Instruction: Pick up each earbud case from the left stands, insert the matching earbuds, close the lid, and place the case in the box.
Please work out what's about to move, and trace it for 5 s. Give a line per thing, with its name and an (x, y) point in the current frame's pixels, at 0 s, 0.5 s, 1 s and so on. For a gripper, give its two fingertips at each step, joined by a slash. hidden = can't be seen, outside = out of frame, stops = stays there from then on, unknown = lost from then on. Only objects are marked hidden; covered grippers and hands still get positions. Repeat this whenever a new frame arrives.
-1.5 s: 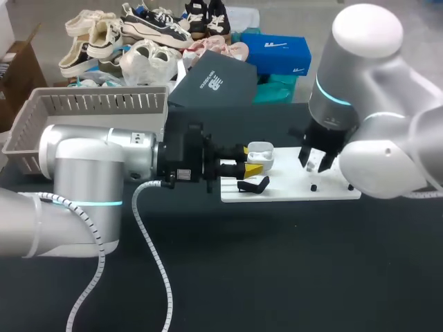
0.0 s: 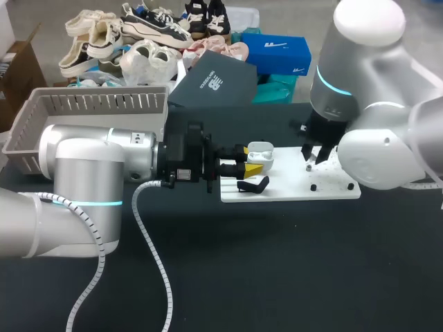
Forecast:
white earbud: (311, 160) (311, 142) (311, 124) (291, 132) (271, 139) (260, 144) (257, 146) stops
robot's right gripper: (312, 158)/(318, 160) (323, 143)/(330, 145) (309, 125)/(317, 127) (277, 131)/(285, 131) (262, 141)/(269, 141) (256, 143)/(264, 143) (253, 148)/(261, 147) stops

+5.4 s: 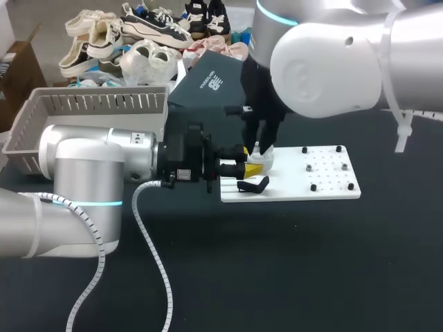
white earbud case: (260, 158) (260, 158) (260, 158) (260, 158) (260, 158) (260, 158) (260, 159) (260, 160) (254, 159) (239, 155) (213, 148)
robot's left gripper: (259, 158)/(260, 167) (259, 158)/(260, 168) (259, 158)/(260, 167) (259, 158)/(260, 167) (259, 158)/(260, 167) (259, 158)/(260, 167) (259, 158)/(260, 168) (259, 158)/(260, 167) (259, 158)/(260, 167) (246, 150)/(248, 159) (207, 153)/(210, 162)
robot's right gripper: (253, 152)/(260, 151) (251, 153)/(260, 152) (246, 152)/(263, 150) (250, 134)/(284, 137) (261, 130)/(304, 140) (268, 138)/(311, 145) (268, 142)/(312, 148) (270, 142)/(315, 148) (296, 128)/(344, 130) (320, 135)/(367, 133) (320, 136)/(367, 133)

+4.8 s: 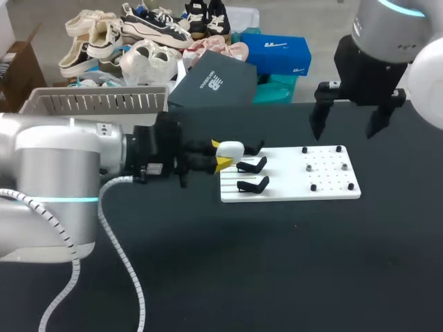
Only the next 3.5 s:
white earbud case: (230, 153) (188, 141) (145, 129) (124, 120) (125, 104) (133, 133) (129, 137) (129, 137)
robot's left gripper: (227, 151)/(230, 161) (180, 141)/(185, 150) (140, 130)/(147, 136) (118, 122)/(126, 128) (118, 106)/(128, 111) (120, 112)/(138, 122) (137, 106)/(165, 127) (168, 125)/(191, 152)

